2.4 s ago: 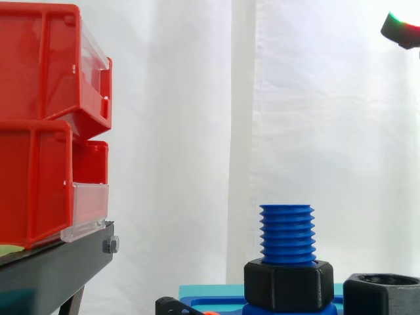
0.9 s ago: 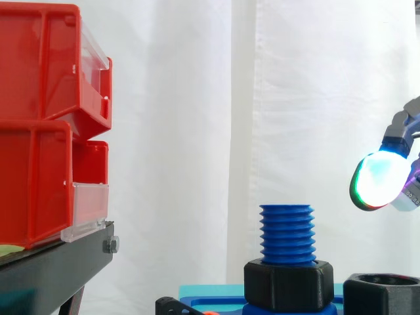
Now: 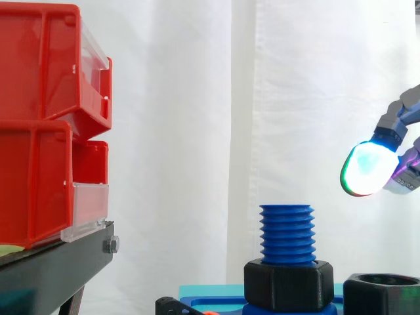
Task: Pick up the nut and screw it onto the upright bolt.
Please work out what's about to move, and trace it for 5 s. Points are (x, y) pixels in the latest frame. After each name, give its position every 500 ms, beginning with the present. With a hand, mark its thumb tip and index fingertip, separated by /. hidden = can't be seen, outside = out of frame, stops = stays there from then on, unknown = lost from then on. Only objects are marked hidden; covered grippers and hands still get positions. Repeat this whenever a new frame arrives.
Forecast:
five-fingered robot hand: (419, 200)/(362, 182) (419, 236)/(374, 214) (419, 259)/(367, 233) (419, 276)/(359, 246) (419, 289)/(357, 260) (419, 295)/(362, 269) (419, 299)/(369, 276) (419, 299)/(371, 279) (419, 297)/(356, 275) (419, 296)/(342, 272) (419, 294)/(330, 270)

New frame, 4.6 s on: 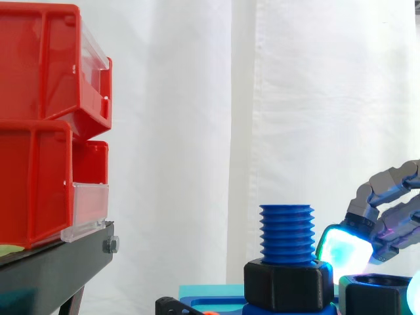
black hex nut: (382, 299) (382, 299) (382, 299) (381, 299) (390, 296) (394, 282) (387, 212) (318, 91) (304, 125) (298, 152) (290, 152)
five-fingered robot hand: (419, 295)/(339, 271) (419, 294)/(328, 270) (419, 299)/(331, 278) (419, 306)/(346, 288) (419, 307)/(356, 288) (419, 287)/(359, 271) (419, 209)/(349, 214) (349, 75)/(279, 108) (332, 114)/(268, 137) (327, 145)/(263, 160) (320, 146)/(254, 161)

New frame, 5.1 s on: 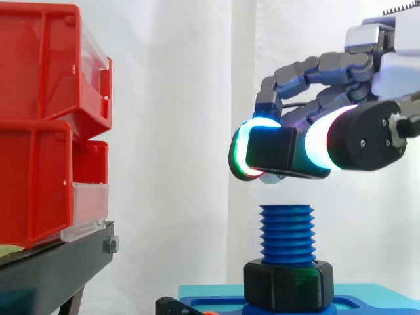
black hex nut: (288, 152) (287, 171) (288, 171) (287, 177) (289, 183) (291, 187) stops
five-fingered robot hand: (318, 146)/(253, 161) (318, 166)/(251, 177) (320, 167)/(251, 178) (318, 174)/(249, 183) (319, 177)/(250, 187) (320, 179)/(251, 189) (321, 179)/(251, 191) (321, 180)/(252, 194) (320, 182)/(252, 196) (322, 185)/(253, 200) (324, 188)/(254, 206)

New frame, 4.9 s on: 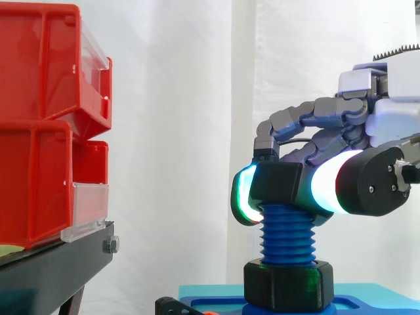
five-fingered robot hand: (324, 188)/(255, 207) (325, 188)/(254, 205) (325, 187)/(252, 199) (326, 186)/(251, 196) (324, 180)/(248, 188) (322, 176)/(248, 186) (323, 178)/(249, 188) (326, 183)/(250, 193) (329, 191)/(253, 207) (330, 193)/(253, 208) (331, 190)/(255, 213)

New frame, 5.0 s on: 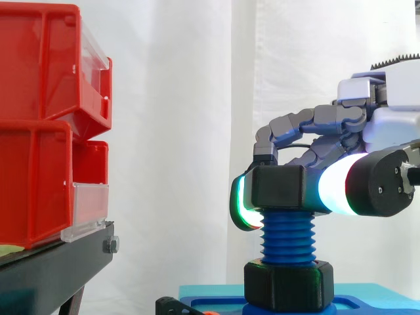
black hex nut: (289, 188) (287, 188) (287, 191) (286, 194) (285, 196) stops
five-fingered robot hand: (331, 190)/(255, 213) (329, 188)/(255, 212) (328, 194)/(242, 216) (326, 200)/(229, 219) (322, 195)/(217, 220) (311, 148)/(214, 208) (300, 102)/(210, 197) (294, 71)/(209, 191) (296, 63)/(213, 194) (298, 71)/(219, 198) (301, 89)/(226, 204)

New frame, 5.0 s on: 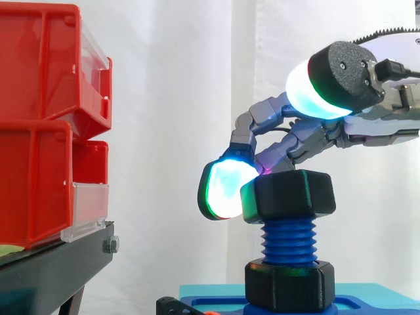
black hex nut: (288, 196) (290, 207) (289, 209) stops
five-fingered robot hand: (301, 89)/(226, 204) (309, 102)/(252, 201) (327, 83)/(292, 174) (348, 55)/(335, 142) (340, 51)/(297, 152) (332, 48)/(260, 161) (326, 49)/(234, 171) (329, 70)/(257, 182) (333, 91)/(279, 193) (338, 106)/(310, 200) (341, 52)/(293, 149)

